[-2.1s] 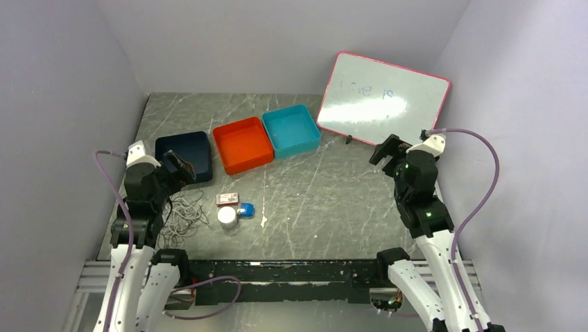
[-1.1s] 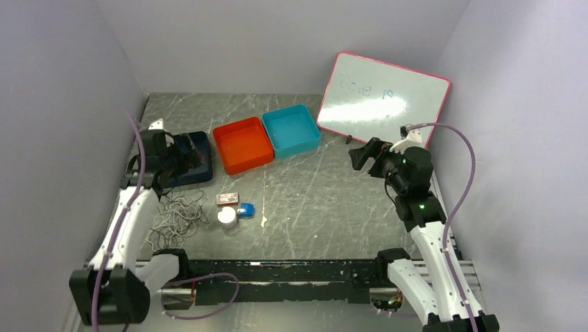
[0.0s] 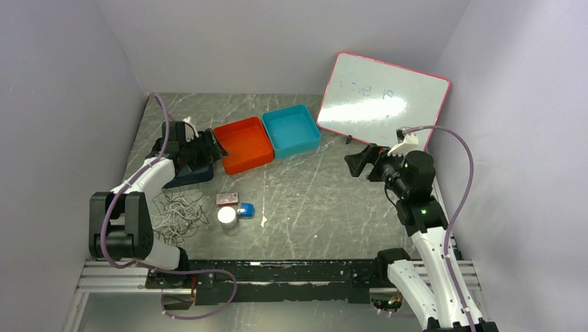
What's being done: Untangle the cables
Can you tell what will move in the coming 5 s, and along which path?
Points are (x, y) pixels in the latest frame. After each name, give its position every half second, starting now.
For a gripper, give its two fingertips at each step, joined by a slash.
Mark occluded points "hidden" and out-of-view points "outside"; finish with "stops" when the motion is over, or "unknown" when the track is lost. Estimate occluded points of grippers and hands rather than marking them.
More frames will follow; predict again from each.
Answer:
robot's left gripper: (209, 164)/(228, 156) (219, 159)/(238, 152) (221, 154)/(239, 148) (210, 155)/(230, 148) (214, 155)/(234, 148) (216, 155)/(236, 147) (222, 154)/(241, 148) (205, 141)/(227, 134) (171, 158)/(197, 148) (159, 209)/(177, 184) (167, 232)/(183, 208)
robot's right gripper: (346, 156)/(370, 157) (346, 156)/(369, 157) (346, 156)/(369, 157) (346, 158)/(368, 160) (345, 160)/(367, 162) (344, 161)/(366, 163) (344, 161)/(366, 164) (350, 160)/(374, 164) (345, 163)/(368, 167) (331, 167)/(353, 169) (328, 168)/(349, 170)

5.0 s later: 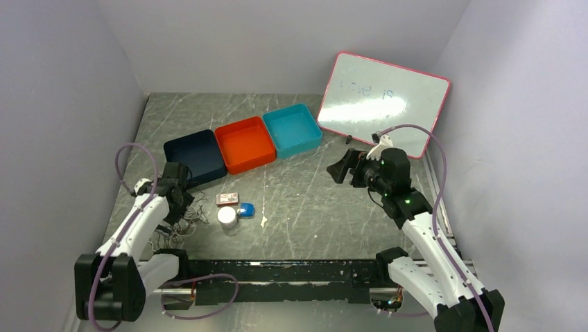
white cable: (178, 218) (178, 218) (183, 216) (200, 201) (224, 178) (284, 185) (303, 197) (301, 200) (299, 198) stops
black cable: (182, 212) (182, 213) (187, 211) (205, 200) (229, 184) (287, 191) (298, 197) (283, 195) (272, 192) (266, 192) (260, 191)
brown cable: (178, 223) (178, 223) (181, 221) (196, 208) (219, 190) (279, 194) (296, 203) (290, 205) (286, 203) stops
robot's left gripper: (168, 232)/(183, 209) (171, 227)/(185, 207) (182, 214)/(183, 212) (193, 204)/(193, 203) (213, 175)/(213, 174) (292, 176)/(292, 176) (304, 179)/(308, 179) (270, 182)/(283, 180) (230, 183)/(250, 178) (247, 173)/(267, 174) (255, 162)/(274, 163)
robot's right gripper: (328, 168)/(349, 170) (328, 169)/(349, 171) (329, 168)/(350, 170) (331, 166)/(352, 169) (340, 164)/(362, 168) (369, 160)/(393, 170) (375, 161)/(399, 173) (367, 162)/(391, 172) (360, 164)/(384, 173) (354, 165)/(377, 172) (323, 179)/(342, 173)

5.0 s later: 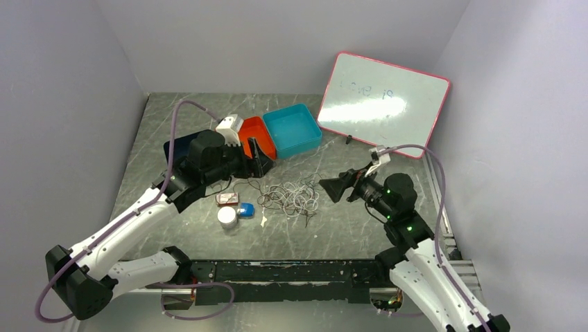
robot's left gripper: (255, 161)/(274, 162) (255, 155)/(273, 154) (255, 156)/(273, 154) (256, 156)/(273, 154) (253, 155)/(271, 152) (227, 146)/(248, 141) (212, 181)/(235, 174) (218, 182)/(241, 180) (229, 176)/(249, 175) (231, 183)/(245, 183) (237, 185)/(237, 185)
robot's right gripper: (320, 180)/(339, 174) (281, 206)/(296, 190) (255, 205)/(271, 186) (242, 193)/(250, 183) (251, 189)/(251, 188) (271, 193)/(277, 189) (287, 197)/(302, 191) (277, 202)/(293, 194) (290, 201)/(306, 192) (295, 202)/(311, 193) (296, 201)/(313, 193)

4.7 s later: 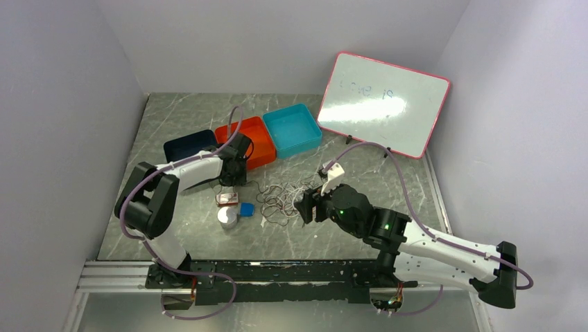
black cable: (254, 191) (254, 185) (256, 178) (259, 173) (259, 170) (259, 166) (259, 156) (258, 144) (250, 138) (222, 133) (205, 136)
robot's left gripper: (234, 185)/(241, 185) (239, 175)/(239, 175) (248, 158)/(248, 158) (259, 148)/(260, 148) (261, 146)/(261, 146) (264, 144)/(264, 144) (264, 118)/(264, 118) (257, 113)/(257, 113) (250, 113)/(250, 113) (214, 109)/(214, 109) (191, 122)/(192, 122)
robot's right gripper: (295, 203)/(311, 194) (301, 194)/(319, 189) (295, 195)/(312, 185) (290, 183)/(307, 170) (287, 177)/(300, 163) (276, 176)/(285, 165) (273, 178)/(279, 173) (280, 189)/(287, 182) (300, 190)/(313, 184) (306, 189)/(322, 184) (306, 190)/(323, 184)

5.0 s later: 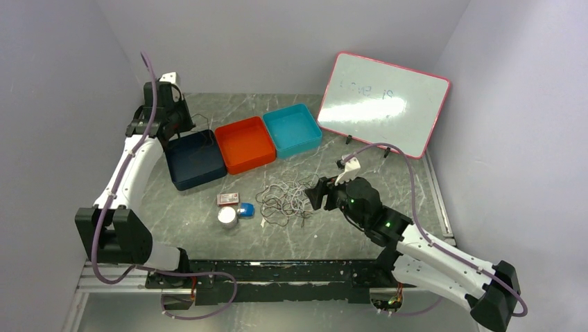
black cable: (204, 137) (199, 144) (197, 134) (196, 133) (200, 143) (200, 153) (202, 159) stops
robot's left gripper: (191, 122)/(191, 122) (189, 129)/(190, 129) (189, 122)/(189, 122) (185, 108)/(185, 108) (186, 135)/(186, 135) (183, 142)/(190, 141) (208, 153)/(214, 152) (256, 182)/(263, 185) (280, 199)/(287, 203) (276, 196)/(283, 200) (279, 201)/(280, 202)
robot's right gripper: (306, 190)/(323, 184) (305, 191)/(321, 185) (303, 192)/(319, 187) (301, 193)/(317, 187) (301, 192)/(317, 187) (302, 193)/(318, 188) (302, 188)/(320, 184) (304, 191)/(322, 190) (305, 198)/(322, 198) stops

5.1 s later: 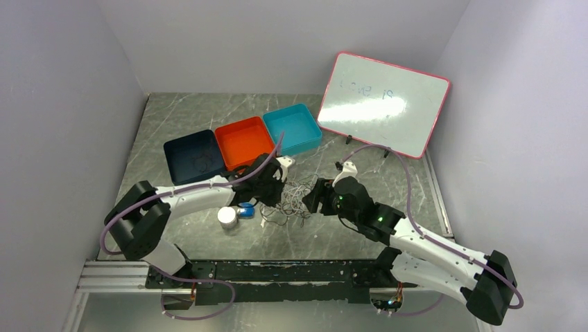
brown cable: (280, 206) (281, 197) (281, 190) (281, 185) (280, 180) (280, 168) (277, 151) (274, 134) (257, 113) (189, 92) (187, 115)
robot's left gripper: (280, 200)/(280, 200) (282, 182)/(282, 182) (283, 168)/(283, 168) (287, 161)/(287, 161) (288, 150)/(288, 151) (289, 130)/(289, 130) (282, 104)/(282, 104) (265, 67)/(265, 67) (235, 37)/(235, 37) (184, 14)/(184, 15) (167, 18)/(168, 18)
robot's right gripper: (304, 198)/(320, 198) (302, 196)/(320, 193) (302, 184)/(320, 170) (282, 183)/(297, 164) (266, 185)/(275, 173) (264, 181)/(269, 175) (265, 178)/(269, 175) (284, 193)/(288, 190) (290, 199)/(295, 197) stops

